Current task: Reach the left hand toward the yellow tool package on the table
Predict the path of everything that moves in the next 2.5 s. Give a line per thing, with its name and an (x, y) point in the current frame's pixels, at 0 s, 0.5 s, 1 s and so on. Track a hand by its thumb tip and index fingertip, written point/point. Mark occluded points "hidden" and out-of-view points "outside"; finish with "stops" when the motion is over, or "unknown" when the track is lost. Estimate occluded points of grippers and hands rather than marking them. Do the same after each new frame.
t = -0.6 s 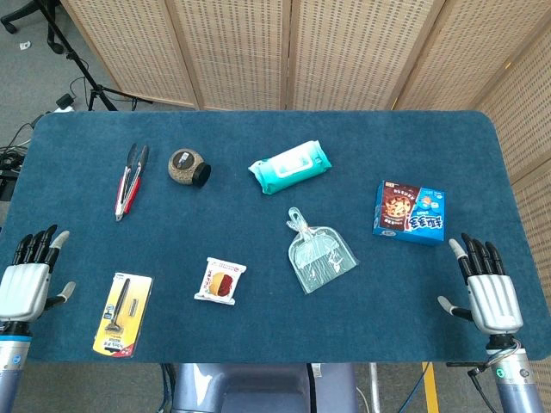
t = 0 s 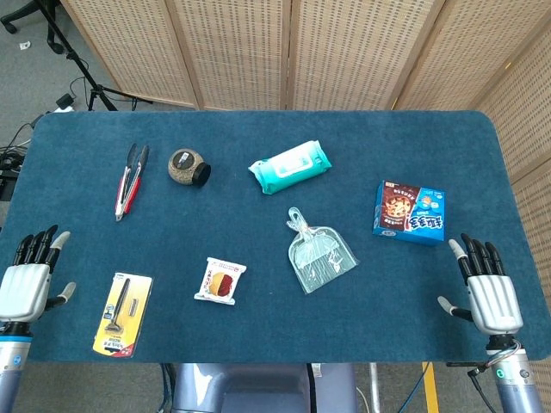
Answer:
left hand: (72, 284)/(67, 233) (74, 278)/(68, 228) (86, 285)/(100, 241) (91, 324)/(116, 284) (90, 341)/(116, 303) (90, 344)/(116, 307)

